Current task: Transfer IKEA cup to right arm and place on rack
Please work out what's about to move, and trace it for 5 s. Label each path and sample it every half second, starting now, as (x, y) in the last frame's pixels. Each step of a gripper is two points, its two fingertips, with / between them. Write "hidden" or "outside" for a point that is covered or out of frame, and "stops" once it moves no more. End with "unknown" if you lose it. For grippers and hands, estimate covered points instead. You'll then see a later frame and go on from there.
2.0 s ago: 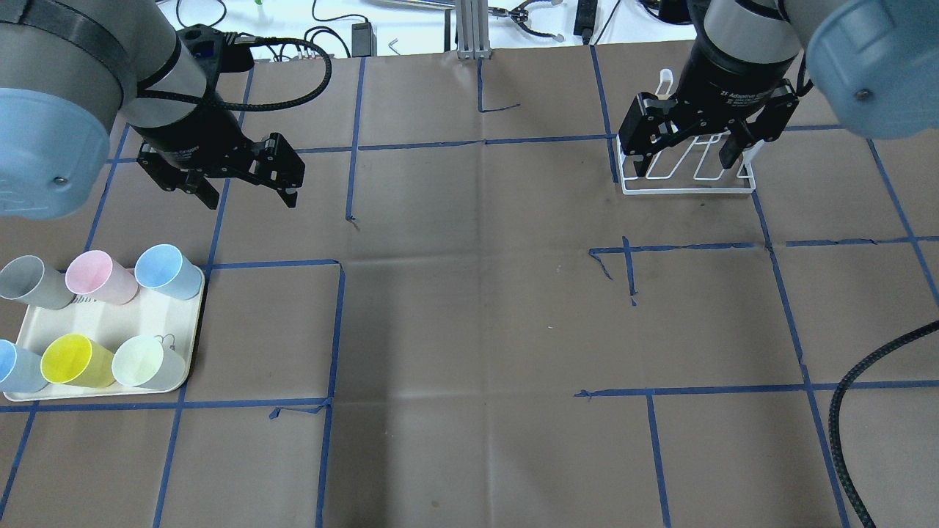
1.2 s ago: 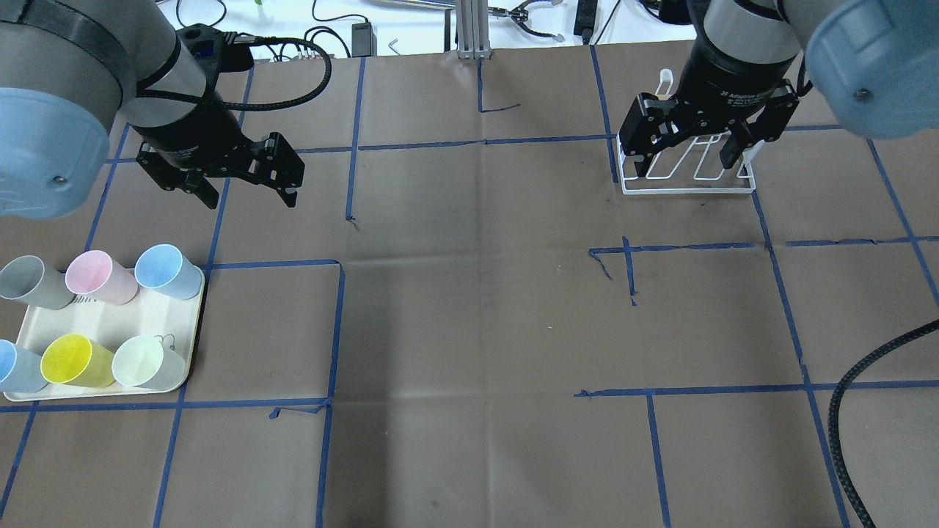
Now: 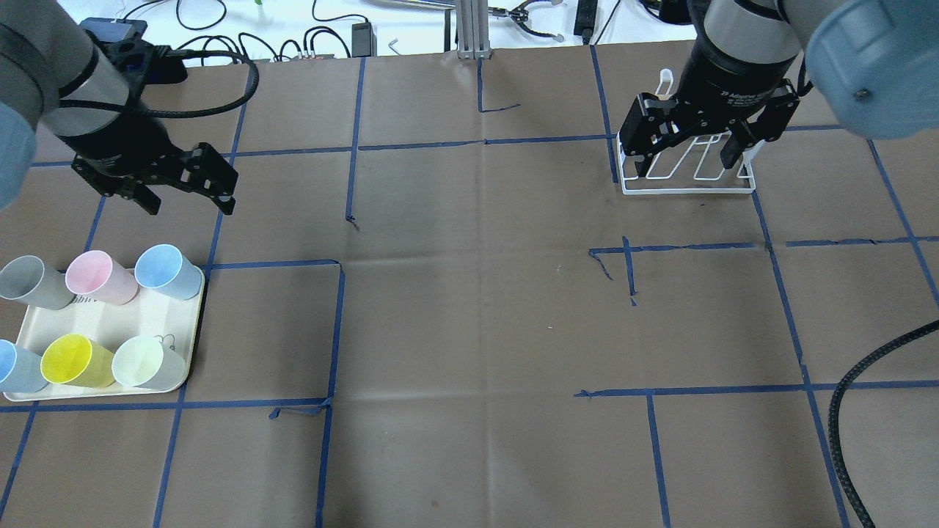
light blue cup: (169, 273) (169, 273) (169, 273) (169, 273) (169, 273) (169, 273) (169, 276) (164, 276) (140, 257) (105, 223) (146, 183)
robot's left gripper: (166, 210)/(234, 209) (97, 226)/(162, 224) (94, 240)/(155, 239) (130, 248)/(184, 247) (154, 264)/(204, 261) (159, 270)/(208, 268) (171, 270)/(198, 269) (179, 270)/(180, 269) (143, 245)/(144, 245) (117, 214)/(118, 214) (166, 163)/(167, 163)
robot's right gripper: (642, 171)/(720, 164) (642, 171)/(720, 164) (642, 171)/(720, 164) (642, 171)/(720, 164) (642, 171)/(720, 164) (642, 172)/(720, 164) (642, 172)/(719, 165) (641, 172)/(719, 165) (626, 163)/(701, 159) (579, 103)/(646, 123) (542, 61)/(593, 109)

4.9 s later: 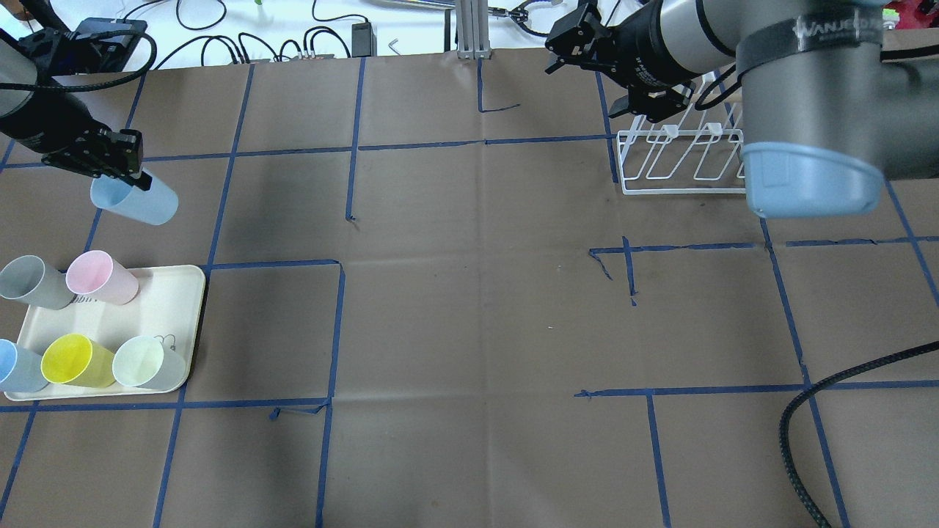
light blue cup: (135, 197) (197, 122) (279, 56) (334, 77) (389, 100) (424, 115) (430, 116) stops
robot's left gripper: (154, 177)/(155, 177) (216, 98)/(217, 98) (279, 58)/(280, 58) (337, 95)/(338, 96) (387, 126)/(388, 127) (427, 138)/(428, 139) stops
robot's right gripper: (547, 64)/(602, 109) (532, 65)/(565, 123) (521, 67)/(531, 136) (511, 74)/(519, 140) (513, 79)/(520, 144) (502, 82)/(507, 147) (479, 82)/(480, 149) (459, 81)/(460, 148) (447, 81)/(450, 147) (438, 77)/(442, 143) (436, 79)/(439, 141)

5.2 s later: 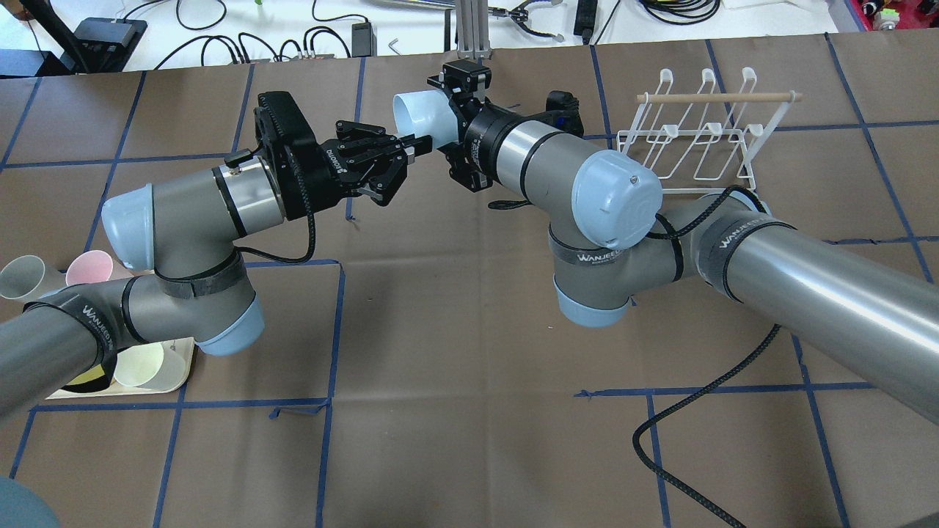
light blue cup: (433, 117) (431, 117) (431, 118) (432, 118) (451, 109) (503, 81) (564, 54) (631, 38) (663, 39) (682, 43) (677, 55)
robot's left gripper: (431, 139)/(431, 140) (430, 136)/(431, 138) (416, 123)/(436, 147) (388, 110)/(424, 151) (298, 90)/(340, 120) (246, 100)/(295, 114) (240, 94)/(297, 102) (234, 134)/(298, 136) (215, 172)/(286, 168) (202, 199)/(275, 195) (151, 244)/(220, 238)
robot's right gripper: (434, 82)/(437, 139) (431, 86)/(435, 133) (431, 86)/(435, 134) (432, 87)/(435, 134) (445, 79)/(448, 125) (514, 42)/(527, 82) (563, 4)/(592, 29) outside/(660, 4) (661, 2)/(700, 5) (667, 16)/(705, 18) (659, 32)/(696, 33)

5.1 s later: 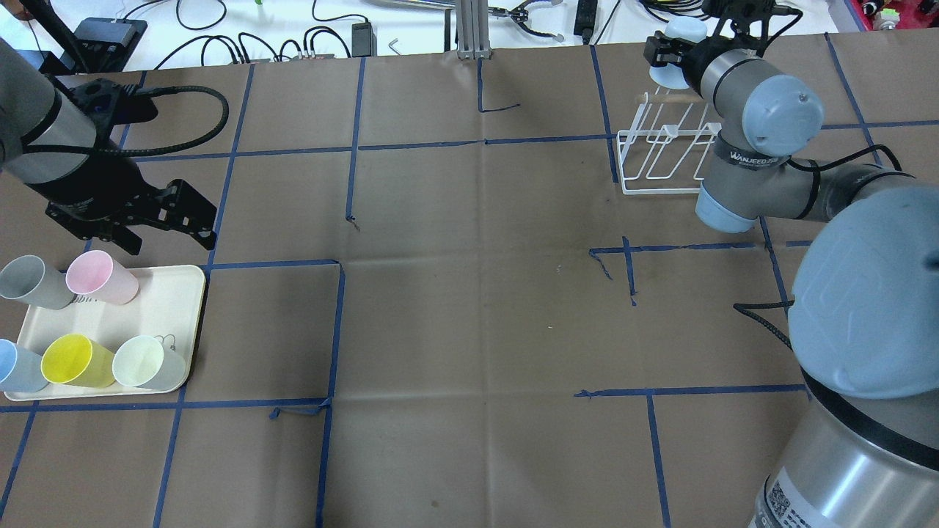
light blue cup: (676, 56) (671, 70) (660, 88) stops
white cup: (148, 364) (148, 364) (148, 364) (148, 364) (148, 364) (148, 364) (148, 364) (141, 359) (116, 331) (97, 267) (128, 179)
robot's left gripper: (144, 249)/(213, 243) (102, 293)/(164, 288) (79, 324)/(142, 322) (96, 344)/(158, 342) (126, 358)/(184, 356) (138, 361)/(195, 359) (146, 364)/(193, 363) (165, 360)/(171, 360) (141, 333)/(142, 333) (80, 256)/(81, 256) (83, 165)/(84, 165)
robot's right gripper: (659, 34)/(696, 35) (654, 47)/(698, 49) (647, 47)/(699, 49) (639, 22)/(694, 24) outside outside outside/(596, 53) (524, 15)/(540, 82) (526, 32)/(534, 98) (533, 29)/(540, 95) (536, 27)/(543, 94)

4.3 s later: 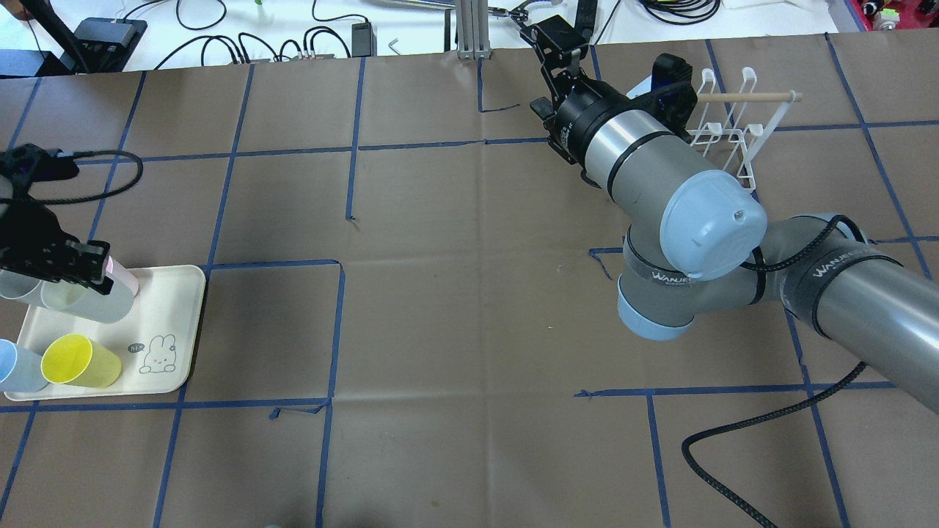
white cup: (87, 296) (118, 209) (149, 121) (200, 52) (295, 44) (341, 77) (367, 96) (393, 116) (406, 126) stops
robot's left gripper: (103, 286)/(105, 286) (67, 196)/(69, 195) (130, 105)/(131, 104) (201, 47)/(201, 47) (294, 48)/(295, 49) (343, 93)/(343, 93) (380, 134)/(380, 135) (405, 147)/(406, 148) stops
robot's right gripper: (529, 31)/(537, 97) (536, 27)/(543, 94) (538, 27)/(545, 93) (539, 28)/(546, 94) (539, 30)/(546, 96) (536, 33)/(543, 99) (514, 55)/(523, 119) (495, 77)/(500, 141) (475, 78)/(477, 144) (458, 86)/(460, 153) (446, 100)/(449, 167)

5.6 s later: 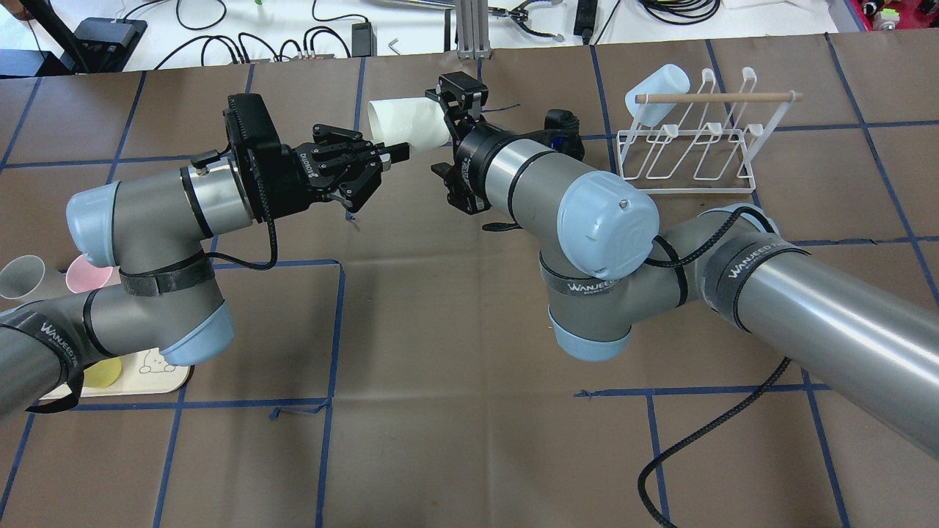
white cup: (408, 125) (408, 125) (408, 125) (408, 125) (406, 124) (405, 124) (402, 126) (404, 124) (447, 95) (544, 59) (657, 38)
robot's left gripper: (408, 147)/(409, 148) (408, 146)/(409, 147) (408, 146)/(409, 147) (408, 146)/(409, 147) (408, 144)/(409, 146) (402, 135)/(412, 150) (384, 125)/(412, 167) (368, 119)/(398, 161) (294, 104)/(328, 137) (240, 91)/(284, 112) (232, 57)/(285, 69)
robot's right gripper: (434, 95)/(438, 163) (424, 91)/(429, 159) (417, 85)/(422, 153) (415, 86)/(420, 152) (414, 93)/(418, 144) (410, 94)/(414, 144) (408, 95)/(412, 144) (408, 94)/(412, 143) (447, 61)/(452, 110) (541, 18)/(562, 57) (645, 0)/(681, 19)

